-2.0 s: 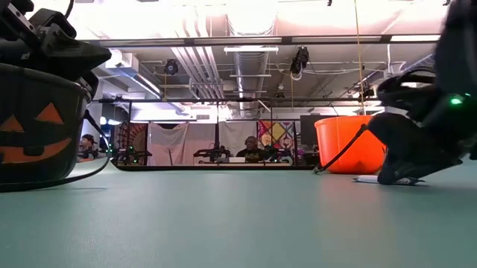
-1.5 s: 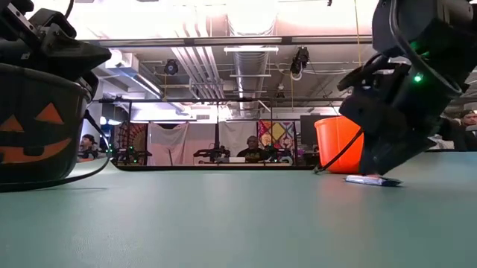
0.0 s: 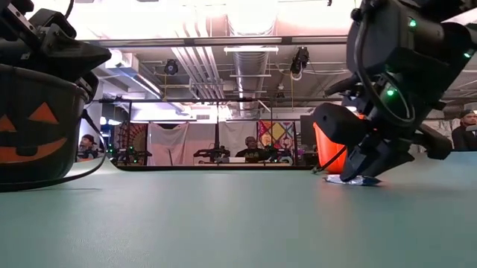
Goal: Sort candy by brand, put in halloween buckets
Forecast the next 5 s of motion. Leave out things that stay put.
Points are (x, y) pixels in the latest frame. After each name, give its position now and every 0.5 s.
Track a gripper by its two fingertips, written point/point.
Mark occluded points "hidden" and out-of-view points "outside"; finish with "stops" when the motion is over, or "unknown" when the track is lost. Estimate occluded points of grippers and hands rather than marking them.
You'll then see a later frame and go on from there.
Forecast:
blue and white wrapped candy: (353, 180) (368, 178) (383, 179) (383, 179) (385, 179) (384, 179) (380, 178) (376, 152) (364, 99) hidden hidden
robot's right gripper: (363, 207)/(371, 206) (363, 176)/(370, 175) (369, 158)/(369, 158) (378, 161)/(384, 160) (375, 174)/(400, 172) (368, 189)/(387, 189) (378, 205)/(389, 203) (367, 164)/(377, 163) (352, 87)/(361, 87) (345, 105)/(353, 104) (348, 140)/(353, 140)

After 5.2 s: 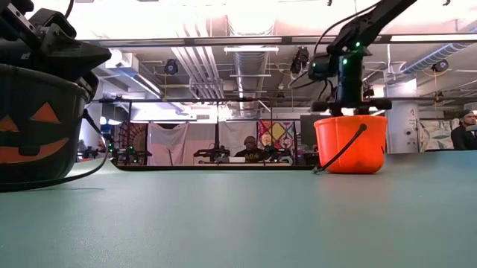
robot's right gripper: (345, 137)/(353, 137) (352, 93)/(366, 93) (369, 76)/(382, 78) (359, 81)/(367, 82) (354, 60)/(358, 60) (372, 36)/(374, 40) (388, 11)/(385, 18) (371, 53)/(370, 58) (371, 50)/(370, 53) (373, 63)/(372, 65) (368, 77)/(368, 78)

